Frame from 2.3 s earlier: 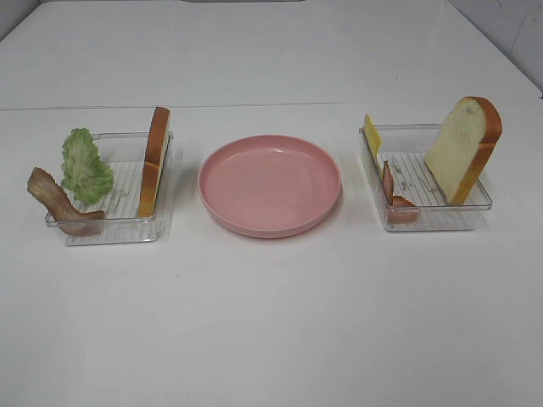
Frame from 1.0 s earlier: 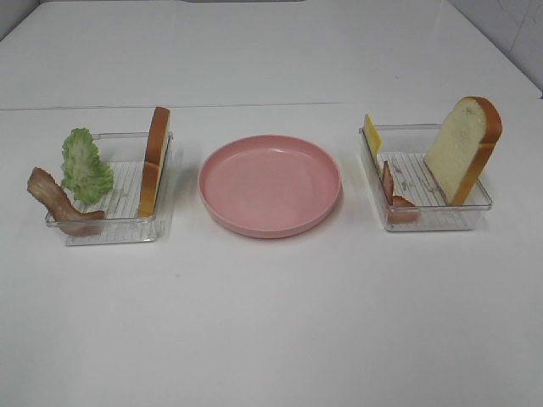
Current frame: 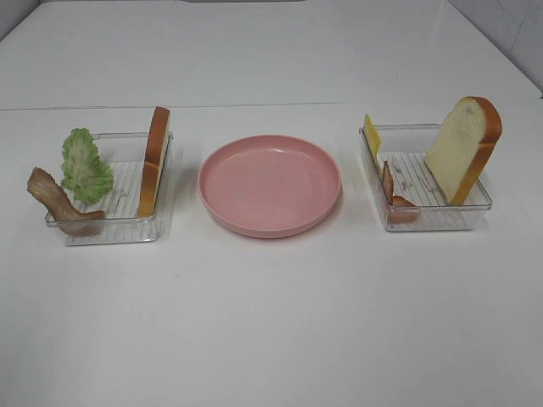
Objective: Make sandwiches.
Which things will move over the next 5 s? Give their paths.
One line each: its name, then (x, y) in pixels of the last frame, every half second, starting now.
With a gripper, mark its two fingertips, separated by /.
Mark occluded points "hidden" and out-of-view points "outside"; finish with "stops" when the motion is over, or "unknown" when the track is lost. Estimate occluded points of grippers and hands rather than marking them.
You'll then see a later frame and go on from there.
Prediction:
white bread slice: (154, 162) (154, 162) (154, 162) (154, 162) (154, 162) (154, 162) (152, 150) (143, 106) (149, 72) (201, 108) (254, 144)
left gripper: outside outside outside (93, 96)/(158, 98) (109, 115)/(165, 118) (125, 134)/(171, 138) (134, 135)/(171, 139) (125, 83)/(153, 88) (125, 43)/(149, 47) (172, 87)/(195, 86) (220, 130)/(241, 124)

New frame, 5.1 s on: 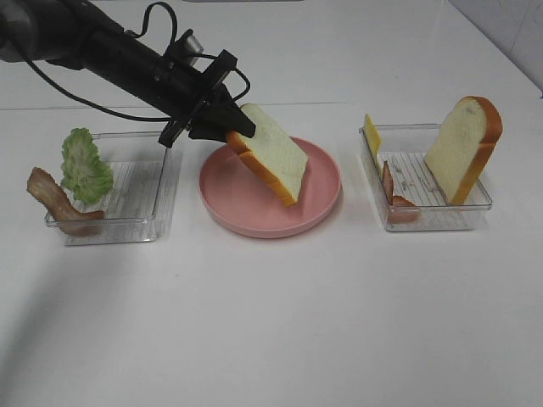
white bread slice: (268, 153) (288, 159) (286, 167) (274, 177) (268, 184) stops
left gripper: (232, 142)/(253, 135) (254, 146)/(275, 141) (251, 159)/(276, 150) (228, 172)/(277, 150) (176, 121)/(230, 109) (94, 73)/(157, 73) (57, 81)/(121, 83) (48, 115)/(108, 115) (39, 149)/(95, 147) (51, 155)/(87, 154) (65, 155)/(79, 155)

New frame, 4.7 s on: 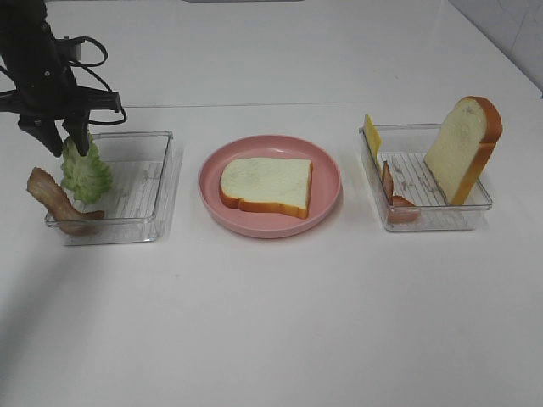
green lettuce leaf: (86, 167) (87, 166) (101, 114) (170, 62) (249, 85) (291, 135) (284, 160) (270, 172) (259, 178) (254, 181) (254, 181)
left gripper: (59, 156)/(84, 155) (70, 152)/(76, 153) (86, 101)/(92, 101) (160, 52)/(165, 50) (242, 74)/(247, 71) (285, 125)/(291, 122) (278, 149)/(284, 146) (253, 157)/(280, 151) (222, 139)/(271, 133) (171, 100)/(225, 103) (98, 72)/(160, 78)

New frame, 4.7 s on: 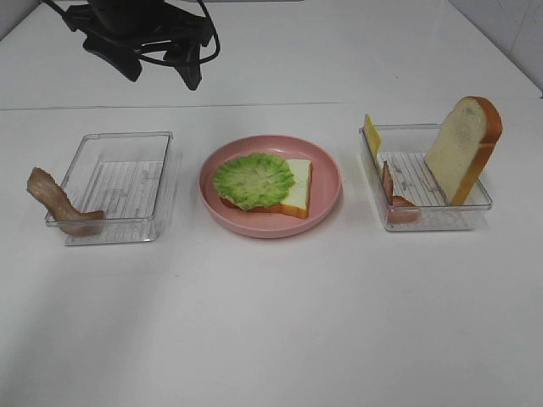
brown bacon strip: (62, 204) (62, 204) (62, 204) (62, 204) (62, 204) (62, 204) (62, 204) (62, 205) (63, 205) (65, 203) (82, 166)
left gripper: (135, 81)/(193, 89) (67, 65)/(131, 68) (33, 94)/(88, 95) (2, 125)/(46, 127) (0, 148)/(24, 147) (4, 169)/(33, 164) (9, 189)/(52, 180) (18, 195)/(54, 187) (29, 194)/(49, 189) (41, 191)/(47, 189) (69, 148)/(76, 144)

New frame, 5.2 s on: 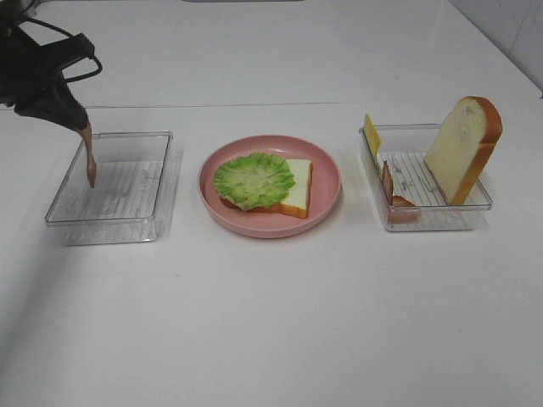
brown bacon strip: (88, 151) (165, 98) (272, 113) (299, 158) (288, 176) (276, 177) (265, 179) stops
left gripper: (81, 131)/(87, 126) (162, 86)/(167, 80) (273, 96)/(278, 90) (281, 150)/(286, 145) (253, 163)/(272, 156) (225, 155)/(262, 146) (197, 148)/(253, 135) (122, 88)/(192, 86) outside outside outside

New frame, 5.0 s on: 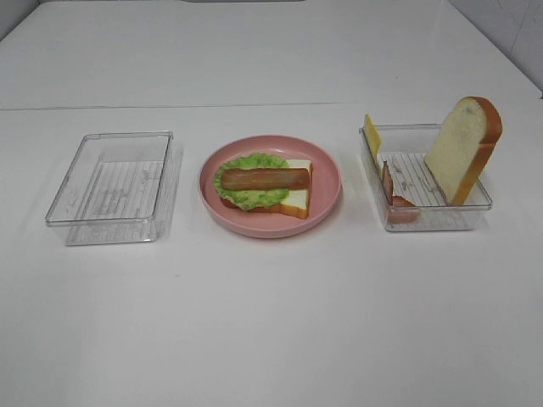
reddish bacon strip: (397, 197) (397, 197) (397, 197) (397, 197) (397, 197) (397, 197) (397, 197) (398, 191) (399, 184) (399, 171) (391, 115)
right gripper: outside outside outside (472, 152)/(533, 160) (392, 138)/(447, 145) (373, 147)/(421, 151) (370, 168)/(412, 172) (376, 170)/(407, 173) (384, 165)/(402, 166) (391, 153)/(398, 154) (391, 98)/(398, 99)

